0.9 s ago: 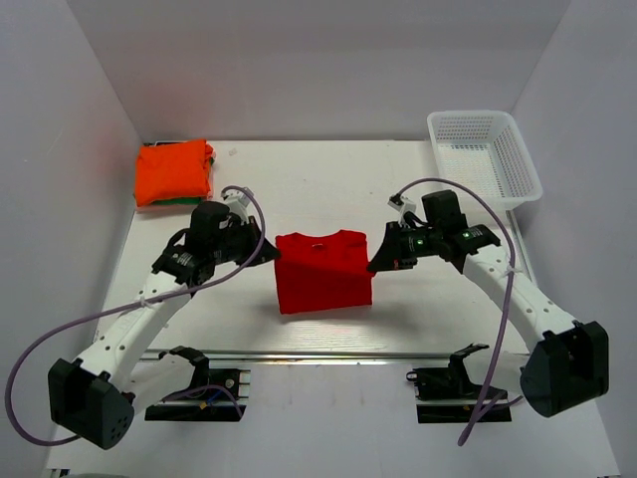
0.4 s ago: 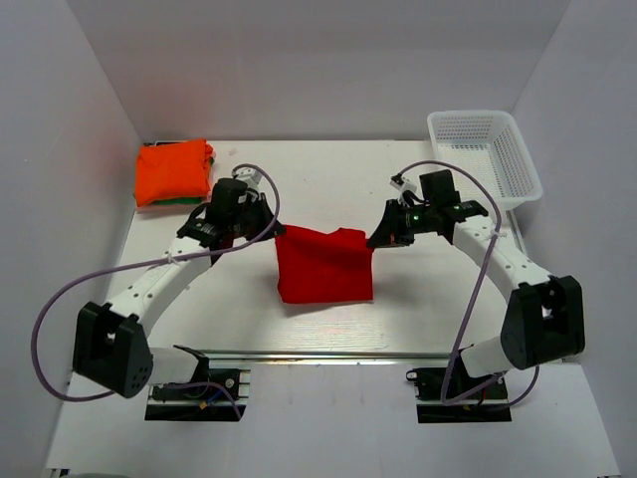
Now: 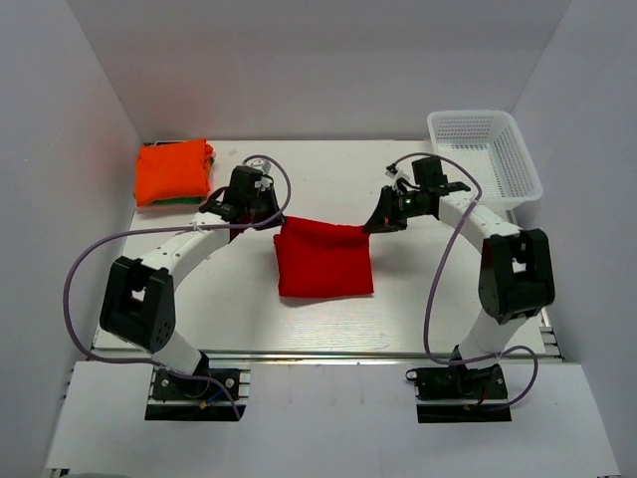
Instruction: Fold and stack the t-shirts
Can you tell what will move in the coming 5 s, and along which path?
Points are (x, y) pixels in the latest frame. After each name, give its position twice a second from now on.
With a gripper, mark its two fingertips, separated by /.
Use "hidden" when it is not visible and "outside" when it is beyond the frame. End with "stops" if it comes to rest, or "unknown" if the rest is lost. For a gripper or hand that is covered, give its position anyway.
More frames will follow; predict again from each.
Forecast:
red t-shirt: (323, 259) (322, 255) (320, 253) (320, 254) (320, 258) (317, 257) (315, 257) (313, 254) (321, 242) (279, 206) (228, 171)
robot's left gripper: (284, 220)/(284, 220) (278, 221)/(278, 221) (258, 219)/(286, 210) (314, 253)/(332, 257) (299, 287)/(318, 291) (286, 263)/(310, 268) (265, 256)/(294, 254) (271, 256)/(287, 255) (292, 239)/(295, 239) (260, 186)/(263, 187) (213, 125)/(216, 127)
robot's right gripper: (363, 231)/(363, 231) (356, 225)/(356, 225) (348, 199)/(366, 205) (338, 213)/(353, 217) (323, 222)/(336, 230) (327, 207)/(342, 210) (351, 246)/(370, 244) (357, 256)/(376, 253) (366, 256)/(388, 251) (378, 258)/(404, 255) (381, 255)/(408, 254)

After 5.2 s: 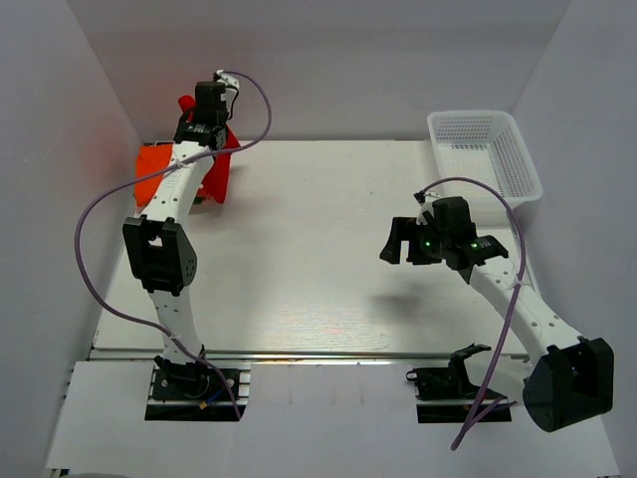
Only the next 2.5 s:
red t-shirt: (209, 157) (187, 156) (178, 162) (175, 167) stops
robot's left gripper: (196, 128)/(199, 129) (161, 127)/(164, 127) (146, 139)/(149, 140) (119, 145)/(151, 147) (150, 145)/(181, 143) (214, 178)/(243, 175)

